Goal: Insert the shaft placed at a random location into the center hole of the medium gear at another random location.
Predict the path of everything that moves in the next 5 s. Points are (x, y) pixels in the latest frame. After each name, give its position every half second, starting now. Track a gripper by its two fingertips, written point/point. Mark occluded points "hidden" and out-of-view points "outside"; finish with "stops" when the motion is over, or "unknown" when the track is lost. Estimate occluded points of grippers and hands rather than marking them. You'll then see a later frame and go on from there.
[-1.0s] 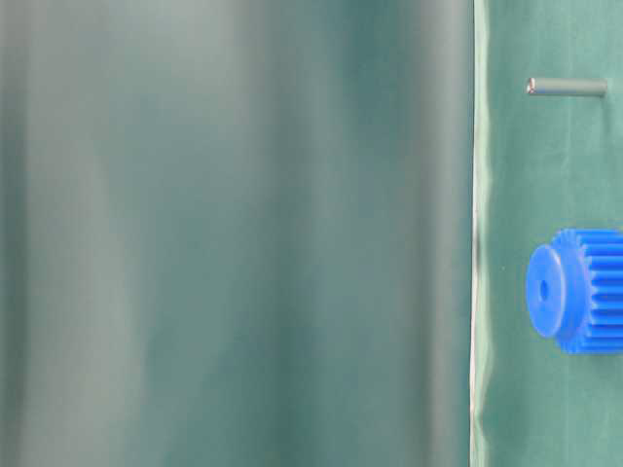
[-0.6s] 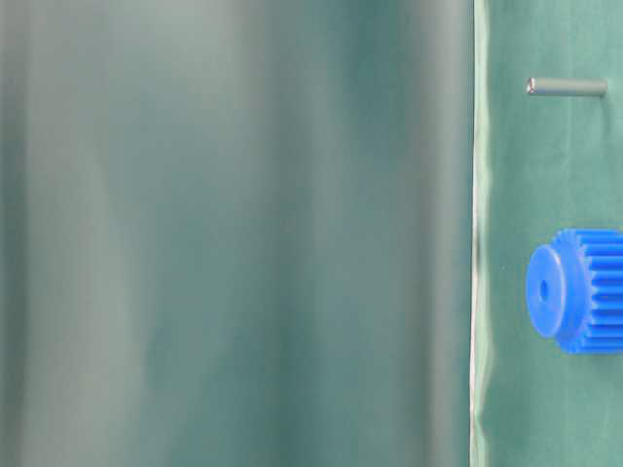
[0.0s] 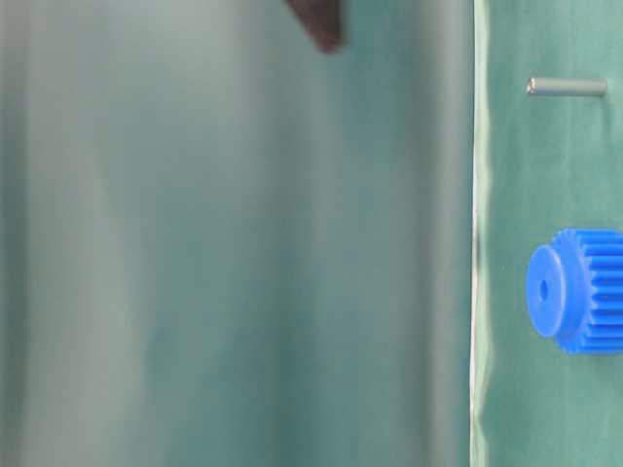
metal shaft: (567, 87) (567, 87) (567, 87) (567, 87) (544, 99) (490, 115) (479, 140) (478, 176) (483, 222) (487, 268) (503, 292)
black robot gripper: (333, 50)/(323, 44) (486, 85)/(461, 83) (545, 102)/(516, 96) (543, 96)/(531, 94) (519, 107)/(510, 105) (464, 124)/(457, 121) (453, 148)/(447, 145) (453, 185)/(446, 182) (456, 232)/(450, 228) (460, 278)/(454, 274) (475, 304)/(469, 299)

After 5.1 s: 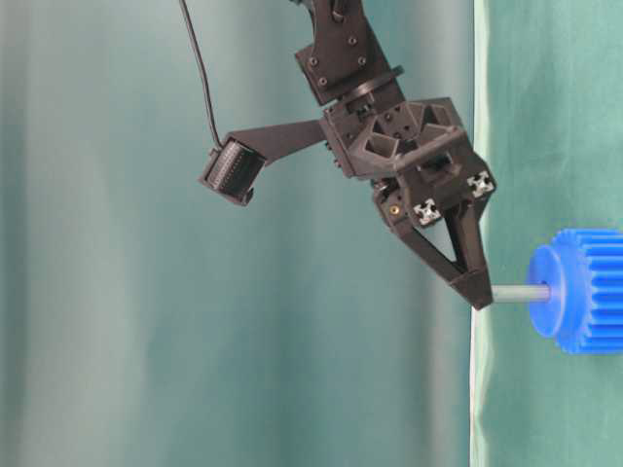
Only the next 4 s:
metal shaft: (510, 293) (484, 293) (471, 289) (501, 292) (502, 291) (486, 292) (522, 294) (541, 295) hidden
black robot gripper: (483, 306)/(476, 301) (454, 305)/(448, 300) (444, 300)/(438, 295) (477, 310)/(470, 304) (477, 308)/(471, 304) (460, 309)/(454, 304) (496, 310)/(489, 305) (525, 308)/(518, 303) (538, 306)/(531, 301)

